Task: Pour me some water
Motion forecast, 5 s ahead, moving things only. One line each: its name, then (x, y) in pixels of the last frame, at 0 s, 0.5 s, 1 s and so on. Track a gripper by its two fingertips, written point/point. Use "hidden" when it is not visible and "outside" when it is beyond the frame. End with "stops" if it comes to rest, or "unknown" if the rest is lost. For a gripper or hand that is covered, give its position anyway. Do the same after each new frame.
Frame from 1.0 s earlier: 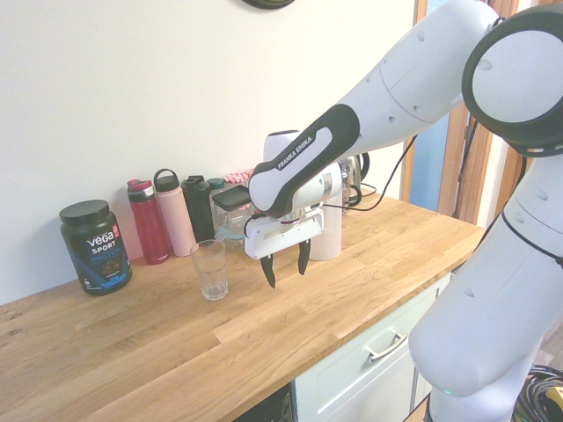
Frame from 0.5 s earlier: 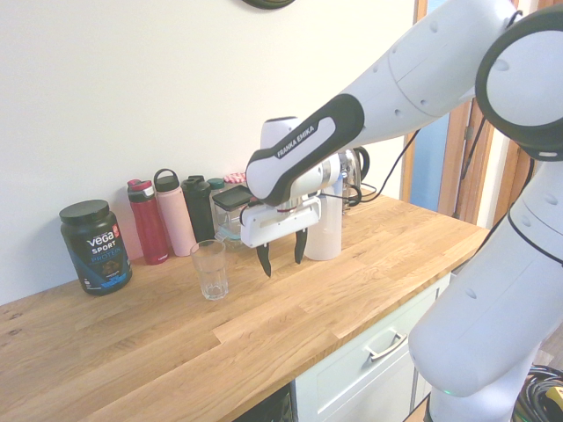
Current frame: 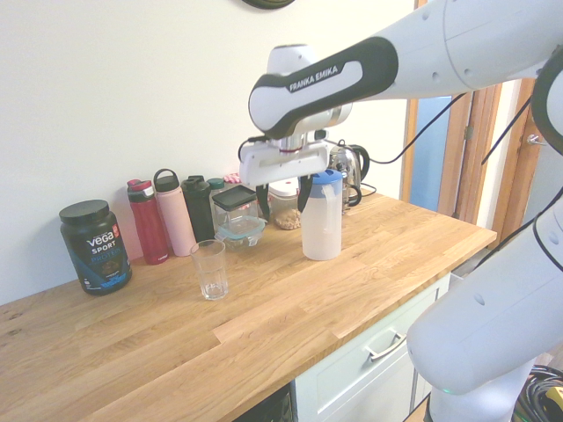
translucent pitcher with blue lid: (321, 215) (321, 215) (321, 215) (321, 215) (320, 215) (322, 211) (325, 205) (309, 189) (269, 198) (250, 210) (255, 215)
robot gripper: (267, 220)/(300, 211) (310, 188)/(344, 184) (315, 205)/(346, 200) (312, 210)/(339, 207) (317, 212)/(335, 205) (324, 208)/(339, 198) (331, 202)/(346, 190) (324, 184)/(336, 176) (291, 188)/(298, 180) (271, 194)/(276, 186) (273, 195)/(275, 187)

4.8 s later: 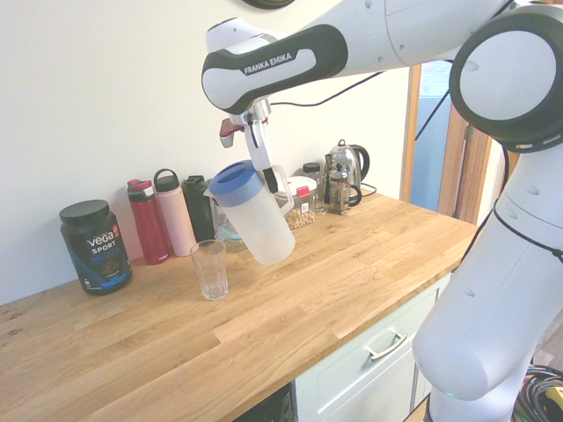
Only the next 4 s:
translucent pitcher with blue lid: (253, 211) (258, 221) (261, 226) (260, 225) (265, 217) (279, 204) (294, 204) (305, 205) (312, 208)
robot gripper: (274, 193)/(276, 185) (273, 200)/(274, 191) (273, 204)/(273, 196) (270, 203)/(270, 195) (277, 198)/(279, 190) (295, 189)/(300, 182) (311, 194)/(317, 187) (317, 201)/(328, 188) (321, 205)/(334, 190)

